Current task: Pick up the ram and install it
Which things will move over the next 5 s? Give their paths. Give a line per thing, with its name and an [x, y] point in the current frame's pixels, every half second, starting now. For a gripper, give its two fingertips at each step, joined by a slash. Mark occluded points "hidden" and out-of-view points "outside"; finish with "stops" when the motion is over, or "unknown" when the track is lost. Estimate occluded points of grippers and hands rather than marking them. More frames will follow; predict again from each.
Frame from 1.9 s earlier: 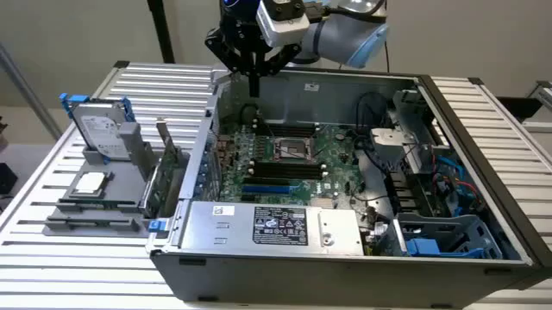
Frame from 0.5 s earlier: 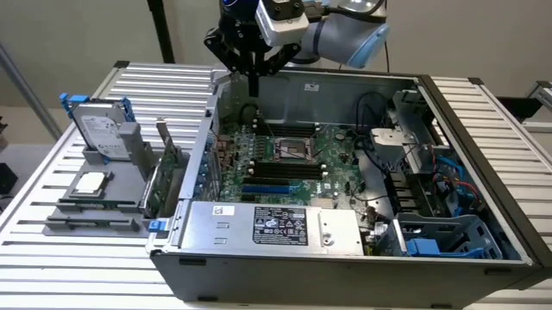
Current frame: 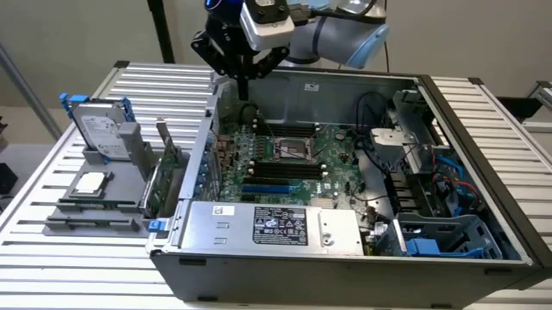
gripper: [249, 97]/[249, 97] [234, 100]/[234, 100] [218, 103]/[218, 103] [204, 105]/[204, 105] [191, 108]/[191, 108] [178, 111]/[178, 111] [164, 114]/[164, 114] [150, 117]/[150, 117] [137, 120]/[137, 120] [123, 123]/[123, 123] [109, 127]/[109, 127]

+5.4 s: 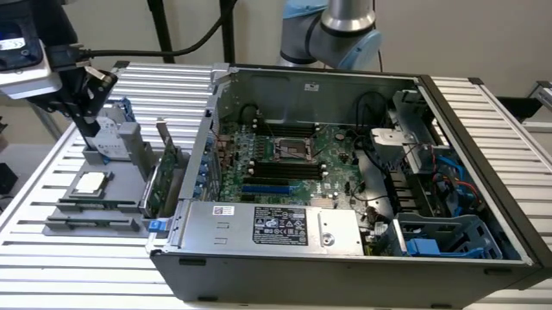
gripper: [99, 130]/[99, 130] [85, 135]/[85, 135] [74, 140]/[74, 140] [67, 144]/[67, 144] [60, 147]/[60, 147] stops

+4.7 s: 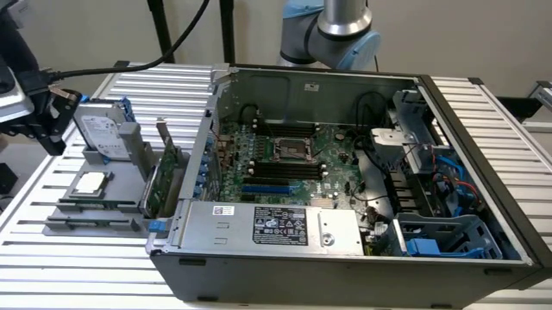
gripper: [60, 150]/[60, 150] [61, 152]/[61, 152] [62, 154]/[62, 154] [63, 156]/[63, 156] [64, 158]/[64, 158] [65, 160]/[65, 160] [66, 163]/[66, 163] [67, 164]/[67, 164] [68, 166]/[68, 166] [69, 169]/[69, 169] [70, 171]/[70, 171]

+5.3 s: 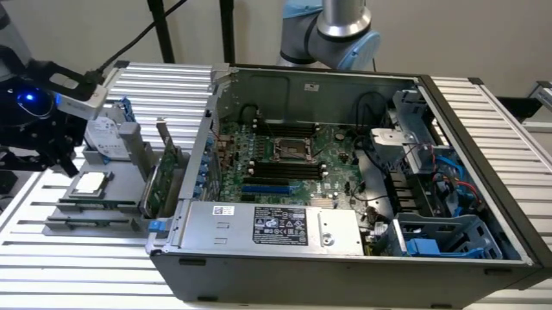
gripper: [70, 173]/[70, 173] [71, 175]/[71, 175] [73, 178]/[73, 178] [74, 181]/[74, 181] [76, 184]/[76, 184] [79, 188]/[79, 188] [81, 192]/[81, 192] [81, 198]/[81, 198] [91, 179]/[66, 223] [93, 183]/[70, 226] [94, 187]/[73, 230]

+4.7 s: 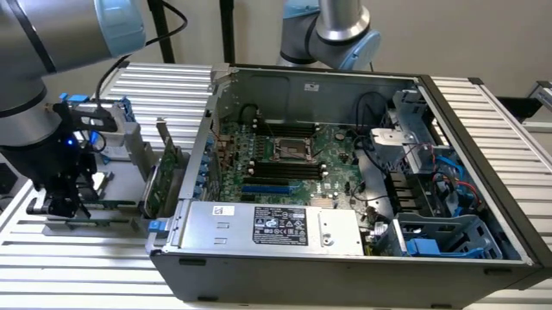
gripper: [93, 184]/[71, 228] [95, 188]/[73, 232] [96, 193]/[75, 237] [97, 197]/[77, 241] [92, 224]/[92, 224] stops

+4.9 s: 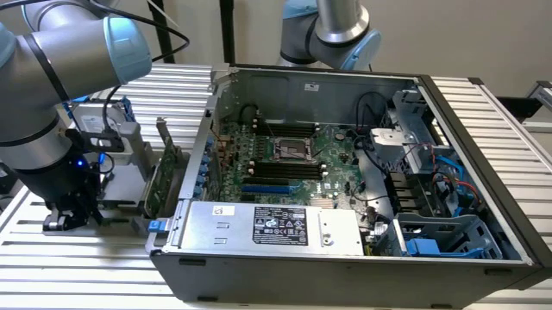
green RAM stick: [91, 223] [89, 220] [86, 216] [82, 208] [78, 201] [74, 193] [80, 185] [89, 177] [98, 168] [108, 160] [121, 153]
gripper: [93, 225]/[93, 225] [92, 224]/[92, 224] [89, 220]/[89, 220] [84, 212]/[84, 212] [80, 204]/[80, 204] [77, 195]/[77, 195] [78, 185]/[78, 185] [86, 177]/[86, 177] [98, 168]/[98, 168] [110, 159]/[110, 159] [124, 151]/[124, 151]

